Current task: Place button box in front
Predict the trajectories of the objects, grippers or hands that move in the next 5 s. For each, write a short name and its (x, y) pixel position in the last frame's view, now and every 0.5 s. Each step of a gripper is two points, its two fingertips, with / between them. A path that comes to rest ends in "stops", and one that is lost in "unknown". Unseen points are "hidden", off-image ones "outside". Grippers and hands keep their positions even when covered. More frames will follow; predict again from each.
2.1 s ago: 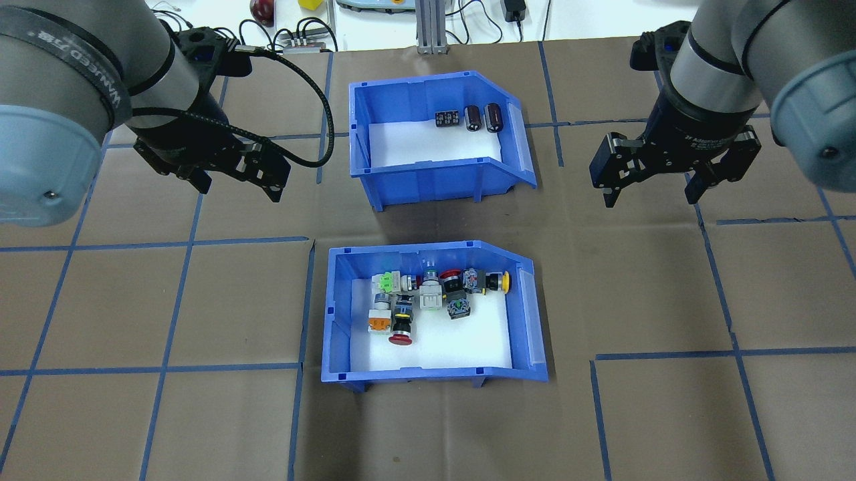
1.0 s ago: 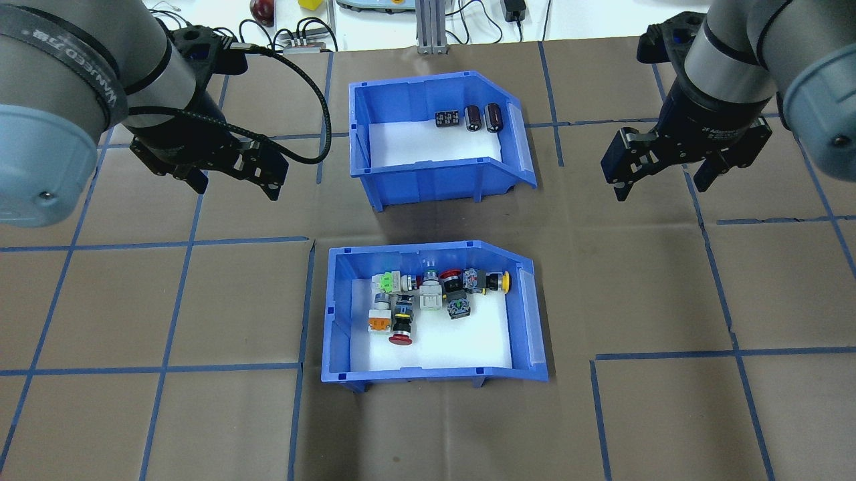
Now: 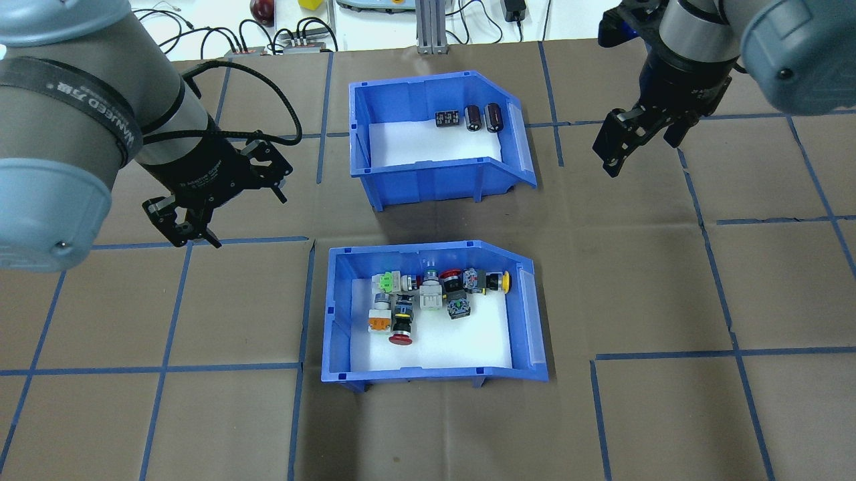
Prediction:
blue bin with push buttons: (432, 314) (432, 314) (432, 314) (432, 314) (432, 314) (432, 314) (432, 314) (424, 305) (407, 291) (386, 287) (354, 282)
blue bin with black capacitors: (439, 140) (439, 140) (439, 140) (439, 140) (439, 140) (439, 140) (439, 140) (439, 140) (439, 140) (441, 127) (480, 100)
robot's left gripper: (220, 241)/(280, 202) (268, 326)/(303, 265) (354, 388)/(365, 321) (385, 406)/(387, 341) (389, 409)/(391, 349) (404, 401)/(404, 357) (409, 386)/(409, 384) (406, 370)/(406, 370) (383, 356)/(383, 356) (356, 353)/(356, 353) (329, 357)/(329, 357)
robot's right gripper: (612, 169)/(669, 143) (593, 151)/(626, 110) (550, 132)/(567, 86) (475, 139)/(485, 93) (423, 156)/(429, 111) (418, 168)/(422, 125) (418, 175)/(423, 133) (415, 183)/(419, 142) (424, 180)/(425, 171) (431, 167)/(431, 165) (463, 125)/(463, 123)

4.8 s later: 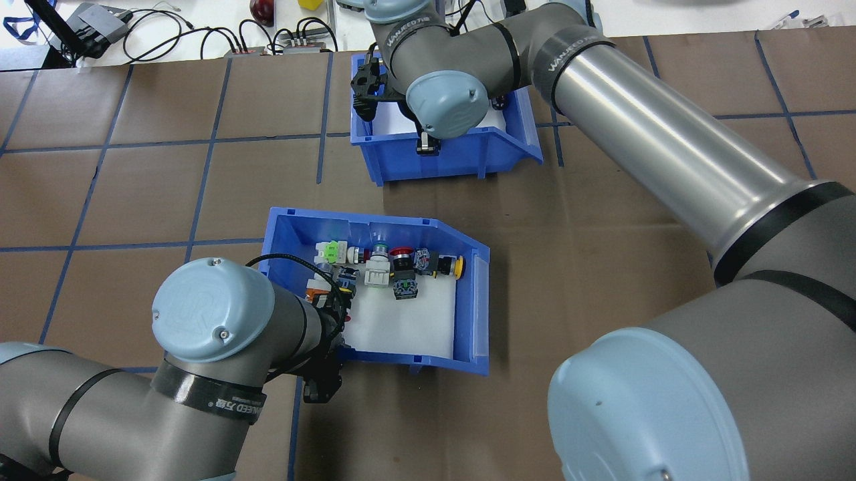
blue bin with push buttons: (374, 289) (329, 274) (313, 235) (336, 183) (382, 142) (419, 130) (433, 136) (436, 144) stops
blue bin with black capacitors: (443, 115) (524, 82) (603, 77) (655, 102) (669, 132) (668, 157) (666, 190) (660, 226) (627, 262) (571, 274) (509, 283)
robot's left gripper: (343, 356)/(343, 356) (298, 349)/(298, 349) (273, 305)/(273, 305) (308, 230)/(308, 230) (367, 187)/(367, 186) (408, 180)/(408, 169) (412, 196)/(414, 151) (405, 178)/(409, 133) (342, 166)/(373, 124) (262, 177)/(321, 147) (207, 191)/(283, 176)
robot's right gripper: (437, 147)/(437, 145) (518, 102)/(517, 100) (620, 92)/(619, 90) (677, 131)/(677, 128) (686, 162)/(685, 159) (682, 190)/(682, 187) (676, 226)/(675, 223) (670, 273)/(670, 270) (628, 312)/(628, 307) (562, 329)/(563, 323) (496, 345)/(497, 340)

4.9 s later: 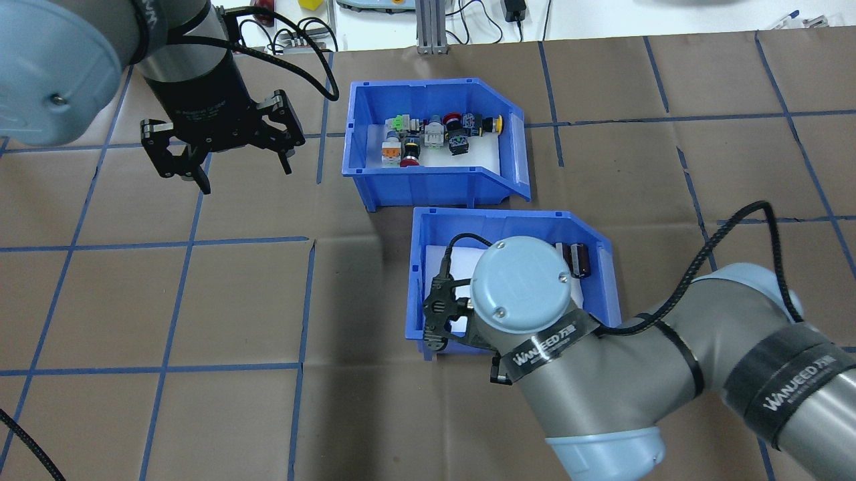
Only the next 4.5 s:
blue bin with black capacitors: (514, 282) (487, 287) (480, 289) stops
robot's left gripper: (213, 189)/(286, 171) (203, 205)/(279, 203) (213, 201)/(285, 207) (213, 206)/(283, 216) (211, 207)/(281, 218) (213, 214)/(283, 224) stops
robot's right gripper: (505, 342)/(505, 337) (476, 353)/(477, 335) (468, 369)/(473, 310) (485, 330)/(494, 269) (554, 262)/(575, 203) (615, 208)/(655, 157) (627, 179)/(691, 150) (622, 185)/(695, 178) (614, 196)/(688, 196) (614, 197)/(688, 197)

